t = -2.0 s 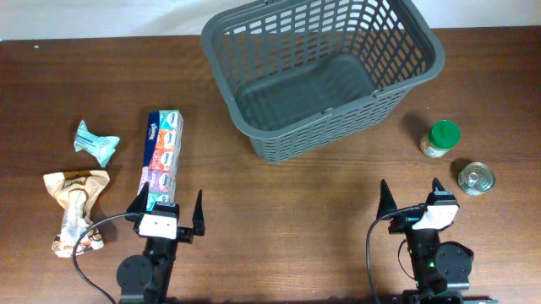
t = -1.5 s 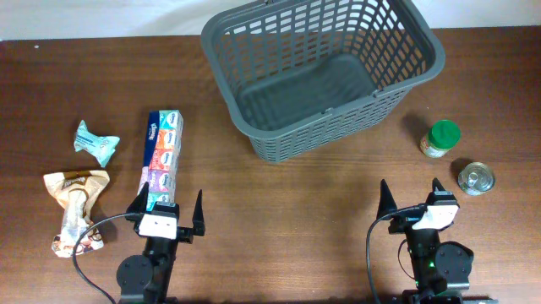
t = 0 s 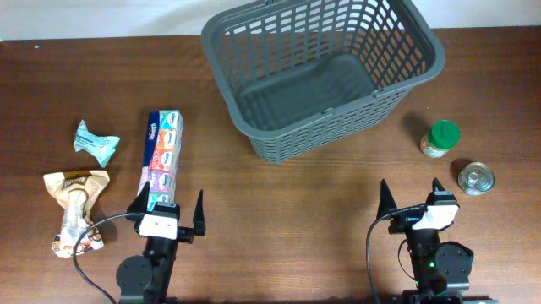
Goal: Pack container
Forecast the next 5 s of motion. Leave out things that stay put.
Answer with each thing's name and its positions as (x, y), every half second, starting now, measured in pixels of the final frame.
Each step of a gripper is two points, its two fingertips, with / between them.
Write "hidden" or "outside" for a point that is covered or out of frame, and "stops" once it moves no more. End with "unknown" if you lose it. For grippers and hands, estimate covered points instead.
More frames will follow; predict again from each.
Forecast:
robot's left gripper: (154, 184)/(200, 191) (202, 189)/(238, 225) (218, 205)/(247, 255) (204, 195)/(237, 224) (251, 178)/(284, 199) (284, 189)/(329, 214) (281, 200)/(326, 225) (282, 200)/(327, 225) (287, 206)/(330, 230) (317, 202)/(317, 202) (314, 186)/(314, 186)
robot's right gripper: (386, 182)/(430, 180) (364, 196)/(404, 180) (387, 192)/(438, 170) (405, 150)/(461, 130) (424, 124)/(488, 103) (400, 110)/(452, 104) (392, 71)/(442, 61) (380, 23)/(427, 11) (366, 30)/(407, 24) (401, 47)/(401, 47) (415, 49)/(415, 49)

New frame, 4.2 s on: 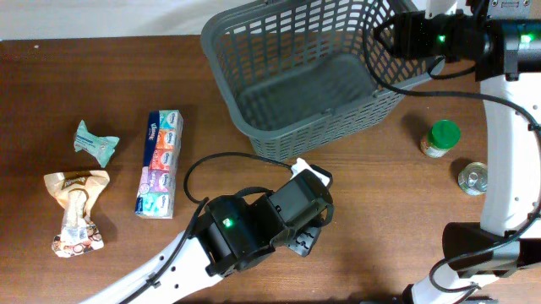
robot's left gripper: (306, 217)/(310, 219) (315, 189)/(315, 189) (315, 188)/(315, 188) (318, 180)/(318, 180) (304, 163)/(304, 163) (299, 159)/(299, 159) (284, 147)/(284, 147) (273, 141)/(273, 141) (261, 134)/(261, 134) (246, 127)/(246, 127) (232, 122)/(232, 122)
robot's right gripper: (379, 34)/(400, 31) (413, 48)/(413, 48) (411, 53)/(411, 53) (411, 54)/(411, 54) (409, 59)/(409, 59) (408, 62)/(408, 62) (405, 68)/(405, 68) (404, 69)/(404, 69) (402, 74)/(402, 74) (384, 78)/(384, 78) (385, 83)/(385, 83)

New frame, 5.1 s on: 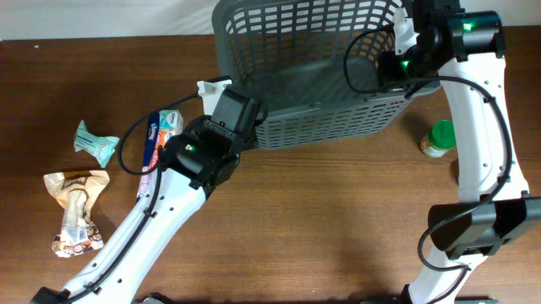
robot's left gripper: (231, 122)/(231, 122) (222, 119)/(222, 119) (218, 118)/(218, 118) (213, 117)/(215, 117) (211, 118)/(217, 117) (197, 123)/(224, 117) (162, 132)/(209, 120) (137, 141)/(188, 125) (176, 147)/(176, 147) (177, 137)/(177, 137) (176, 111)/(176, 111)
robot's right gripper: (385, 84)/(385, 84) (382, 88)/(382, 88) (370, 93)/(370, 93) (372, 96)/(372, 96) (364, 90)/(364, 90) (347, 58)/(394, 49) (411, 39)/(466, 39) outside (528, 59)/(528, 59) (492, 54)/(492, 54) (472, 53)/(472, 53)

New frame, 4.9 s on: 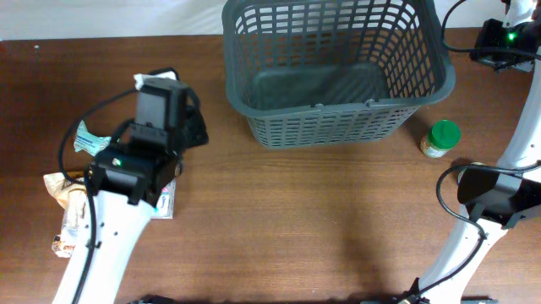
grey plastic basket: (336, 68) (336, 68) (336, 68) (336, 68) (336, 68) (336, 68) (331, 69) (327, 69) (324, 69) (322, 69) (320, 69)
robot's left gripper: (183, 115)/(183, 115) (167, 109)/(167, 109) (178, 107)/(178, 107) stops
robot's right gripper: (474, 54)/(474, 54) (466, 52)/(466, 52) (457, 50)/(457, 50) (449, 60)/(449, 60) (447, 59)/(447, 59) (444, 59)/(444, 59) (434, 58)/(434, 58) (432, 58)/(432, 58) (428, 58)/(428, 58) (424, 57)/(424, 57) (423, 57)/(423, 57)

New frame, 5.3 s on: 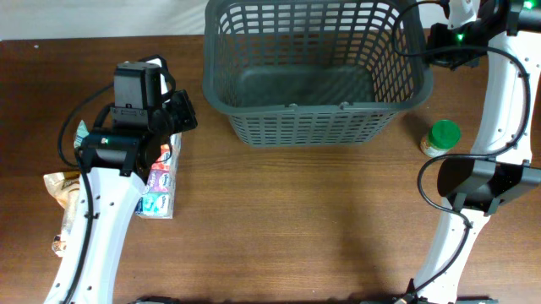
grey plastic basket: (317, 69) (314, 69) (313, 69) (302, 69) (292, 69) stops
robot's left gripper: (180, 104)/(180, 104) (180, 104)/(180, 104) (180, 104)/(180, 104) (180, 104)/(180, 104) (180, 104)/(180, 104) (179, 104)/(179, 104) (159, 104)/(159, 104) (111, 123)/(126, 115) (71, 155)/(110, 125) (61, 164)/(99, 132) (61, 164)/(99, 132)
robot's right gripper: (420, 57)/(420, 57) (417, 57)/(417, 57) (417, 57)/(417, 57) (406, 57)/(406, 57) (395, 57)/(424, 60) (403, 55)/(440, 61) (428, 48)/(470, 56) (477, 39)/(538, 49) (503, 59)/outside (458, 114)/(514, 129) (452, 107)/(504, 123)

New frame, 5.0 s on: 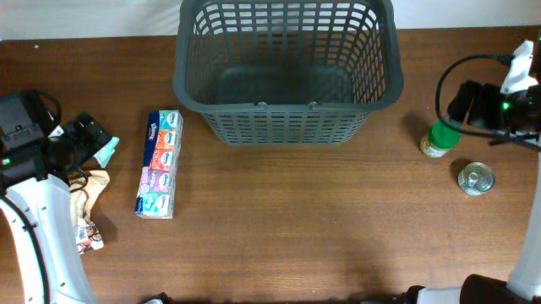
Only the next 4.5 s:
robot's right gripper: (452, 107)/(504, 123) (449, 90)/(498, 99) (436, 91)/(481, 96) (447, 102)/(490, 110) (435, 117)/(475, 129) (427, 134)/(467, 146) (424, 137)/(462, 150) (424, 136)/(462, 150) (420, 142)/(457, 155) (414, 139)/(451, 151)

